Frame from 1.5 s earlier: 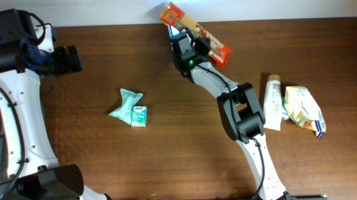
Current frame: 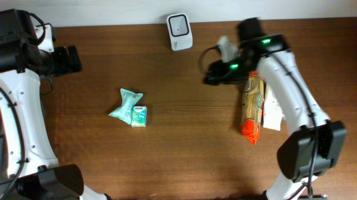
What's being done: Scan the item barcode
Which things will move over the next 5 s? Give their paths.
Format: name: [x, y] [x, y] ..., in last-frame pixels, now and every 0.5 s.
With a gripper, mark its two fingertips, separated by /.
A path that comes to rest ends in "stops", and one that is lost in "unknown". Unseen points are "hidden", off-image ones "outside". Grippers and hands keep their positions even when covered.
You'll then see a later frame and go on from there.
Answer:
small teal tissue pack: [139, 117] [139, 117] [139, 117] [144, 124] [173, 116] [173, 111] [177, 87] [189, 79] hidden hidden hidden
right gripper: [205, 82]/[210, 69] [133, 116]/[146, 118] [133, 117]/[146, 118] [141, 119]/[151, 124] [175, 112]/[180, 117] [175, 109]/[179, 113] [182, 89]/[184, 92] [193, 81]/[194, 84] [192, 43]/[196, 43] [185, 18]/[190, 17] [181, 21]/[187, 20]

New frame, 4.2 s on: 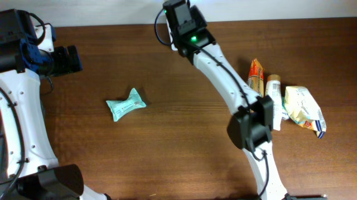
small teal tissue pack: hidden hidden hidden [191, 66] [224, 116] [231, 126] stops
teal wipes pouch: [126, 106] [126, 106] [126, 106] [126, 106] [126, 106] [126, 106] [126, 106] [132, 110] [141, 117] [151, 124] [158, 121]
right gripper: [187, 17]/[192, 16] [183, 19]/[189, 18] [180, 22]/[185, 21] [192, 61]/[198, 71] [218, 103]/[242, 105] [161, 92]/[172, 81] [119, 112]/[135, 96] [118, 124]/[134, 109] [126, 133]/[138, 119] [134, 143]/[142, 129] [153, 111]/[160, 108]

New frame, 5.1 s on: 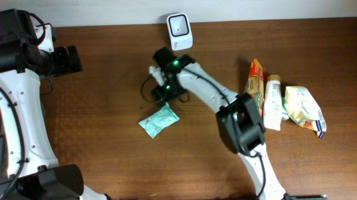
teal wipes pouch: [159, 120] [159, 120] [159, 118] [160, 108] [164, 73] [176, 59] [182, 38] [187, 17] hidden [223, 71] [229, 93]
right gripper: [158, 103]/[164, 103] [167, 103]/[183, 100] [158, 116]/[175, 112] [163, 104]/[167, 104] [172, 69]/[175, 71] [180, 58]/[184, 65] [183, 38]/[188, 41] [187, 17]/[192, 17] [191, 18]/[196, 17] [218, 59]/[223, 65] [233, 90]/[248, 93]

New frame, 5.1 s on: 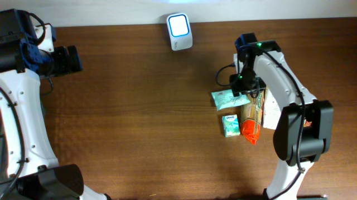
left gripper: [75, 47]/[81, 69] [75, 47]/[81, 69] [75, 47]/[81, 69] [75, 47]/[81, 69] [75, 47]/[81, 69] [75, 47]/[81, 69] [75, 47]/[81, 69] [87, 64]/[105, 80] [86, 112]/[121, 113] [88, 126]/[122, 126] [88, 126]/[122, 126]
right gripper: [235, 95]/[253, 97] [253, 90]/[252, 63] [289, 106]/[288, 72] [268, 100]/[286, 78] [252, 115]/[287, 112] [245, 122]/[278, 118] stops

